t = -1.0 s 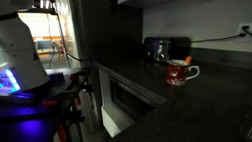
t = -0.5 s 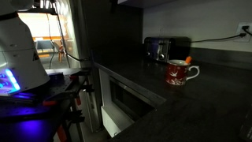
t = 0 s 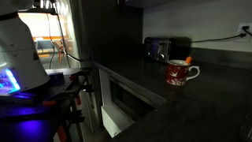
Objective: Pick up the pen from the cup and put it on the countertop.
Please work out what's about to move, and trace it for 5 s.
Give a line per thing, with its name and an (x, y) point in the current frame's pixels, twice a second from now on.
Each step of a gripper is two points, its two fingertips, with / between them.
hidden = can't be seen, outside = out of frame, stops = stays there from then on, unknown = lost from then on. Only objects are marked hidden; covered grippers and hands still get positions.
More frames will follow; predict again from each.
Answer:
orange marker pen: (183, 68) (183, 68) (183, 68) (183, 68) (183, 68) (183, 68) (184, 68) (186, 66) (181, 60) (168, 47) (151, 49)
gripper: (122, 6)/(121, 15) (149, 29)/(150, 32) (164, 45)/(165, 45) (169, 52)/(171, 50) (174, 61)/(176, 59) (182, 62)/(183, 59) (184, 67)/(185, 65) (184, 70)/(184, 69) (188, 61)/(188, 61) (173, 47)/(173, 48) (144, 47)/(145, 47)

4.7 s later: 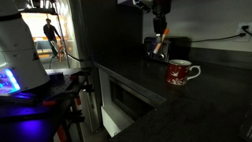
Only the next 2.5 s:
orange marker pen: (161, 41) (142, 56) (133, 65) (136, 67) (140, 70) (142, 71)
gripper: (160, 43)/(161, 43) (136, 55)/(136, 54) (128, 68)/(128, 67) (137, 69)/(137, 68) (146, 72)/(143, 69) (148, 62)/(144, 59)

